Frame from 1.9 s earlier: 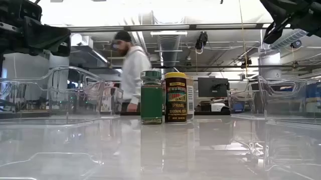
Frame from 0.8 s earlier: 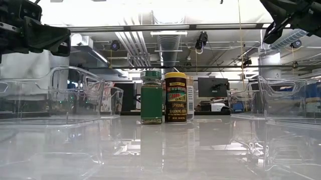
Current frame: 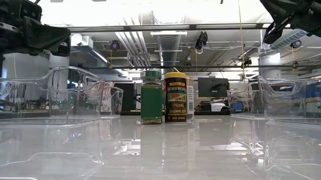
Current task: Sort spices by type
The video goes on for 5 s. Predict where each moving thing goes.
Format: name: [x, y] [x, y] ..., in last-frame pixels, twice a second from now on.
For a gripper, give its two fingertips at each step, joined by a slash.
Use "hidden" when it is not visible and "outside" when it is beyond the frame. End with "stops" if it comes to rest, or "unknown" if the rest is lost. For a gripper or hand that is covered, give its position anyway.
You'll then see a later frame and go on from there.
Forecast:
gold-lidded spice jar: [184, 98] [184, 98] [184, 98] [184, 98] [184, 98] [184, 98] [184, 98] [184, 98] [184, 98] [184, 98] [177, 82]
robot's right gripper: [258, 3]/[257, 4] [258, 2]/[257, 4] [253, 5]/[253, 6] [212, 22]/[211, 24] [200, 24]/[197, 29] [176, 32]/[174, 40] [183, 44]/[175, 51] [187, 68]/[175, 71] [188, 85]/[177, 86] [185, 95]/[176, 97] [184, 77]/[177, 79]

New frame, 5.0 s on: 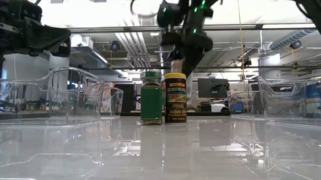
gold-lidded spice jar: [177, 82] [221, 24] [267, 22] [295, 59] [304, 81] [295, 89] [296, 88] [294, 91] [288, 94] stops
robot's right gripper: [184, 77]/[177, 79] [223, 16]/[219, 26] [269, 4]/[267, 18] [293, 60]/[302, 61] [298, 84]/[312, 81] [285, 86]/[301, 85] [282, 85]/[309, 86] [279, 90]/[306, 90] [272, 93]/[300, 94] [276, 100]/[305, 99] [274, 86]/[307, 85]

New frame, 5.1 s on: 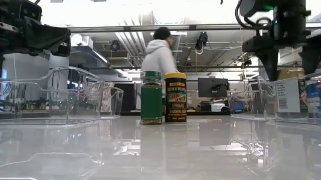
clear plastic bin: [46, 98] [46, 98] [46, 98] [46, 98] [43, 88] [37, 76] [33, 71] [35, 75] [35, 82] [35, 74] [51, 70]
robot's left gripper: [68, 33]/[68, 33] [68, 33]/[68, 33] [68, 33]/[68, 33] outside outside outside outside outside outside [62, 40]/[62, 40] [79, 6]/[79, 6]
robot's right gripper: [275, 81]/[308, 79] [241, 40]/[265, 45] [187, 14]/[196, 28] [189, 6]/[193, 24] outside/[195, 22] outside/[208, 5] outside/[190, 19] outside/[186, 23] [178, 25]/[182, 51] [169, 13]/[177, 42] outside/[171, 33]

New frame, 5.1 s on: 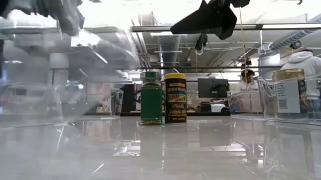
clear plastic bin: [55, 69] [77, 80] [76, 86] [59, 93] [57, 95] [58, 98] stops
robot's left gripper: [81, 2]/[81, 2] [72, 18]/[72, 18] [75, 54]/[75, 54] [77, 58]/[77, 58] [98, 89]/[98, 89] [95, 90]/[95, 90] [55, 102]/[55, 102] [37, 101]/[37, 101] [58, 48]/[58, 48] outside outside
robot's right gripper: outside/[170, 31] [191, 4]/[195, 38] [170, 72]/[184, 86] [121, 77]/[143, 79] [125, 24]/[148, 44] [163, 52]/[178, 61] [165, 53]/[179, 61] [165, 53]/[180, 61] [169, 53]/[180, 59] [192, 51]/[187, 54] [192, 51]/[184, 51]

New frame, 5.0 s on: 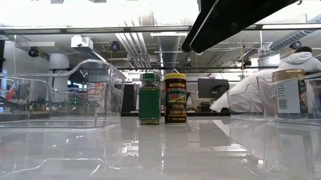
gold-lidded spice jar: hidden hidden hidden hidden hidden hidden hidden [87, 45] [147, 73] [145, 89] [144, 90]
robot's left gripper: outside outside outside outside outside outside outside [113, 31]/[99, 7] [151, 63]/[142, 51] [149, 77]/[140, 71] [158, 50]/[153, 38]
robot's right gripper: [192, 51]/[184, 51] [187, 46]/[181, 49] [185, 43]/[180, 48] [184, 42]/[180, 49] [184, 43]/[180, 49] [184, 44]/[180, 49] [187, 35]/[178, 41] outside/[241, 2] outside/[302, 2] outside/[317, 9] outside/[285, 15]

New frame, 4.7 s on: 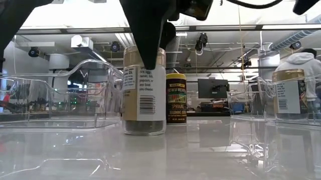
gold-lidded spice jar: [144, 91] [144, 90] [144, 90] [143, 89] [143, 89] [143, 90] [163, 74] [212, 31] [287, 8] [313, 34] [318, 74]
robot's left gripper: [155, 76]/[148, 69] [156, 13]/outside outside [96, 2]/outside outside outside [98, 1]/outside [93, 19]/[87, 9] [98, 25]/[95, 18] [102, 29]/[100, 22] [106, 34]/[106, 29]
robot's right gripper: outside/[304, 11] outside/[248, 20] outside/[169, 20] [125, 10]/[137, 31] [119, 41]/[134, 54] [129, 62]/[141, 71] [130, 71]/[142, 77] [186, 6]/[191, 25] outside [314, 13]/[318, 22] [314, 51]/outside

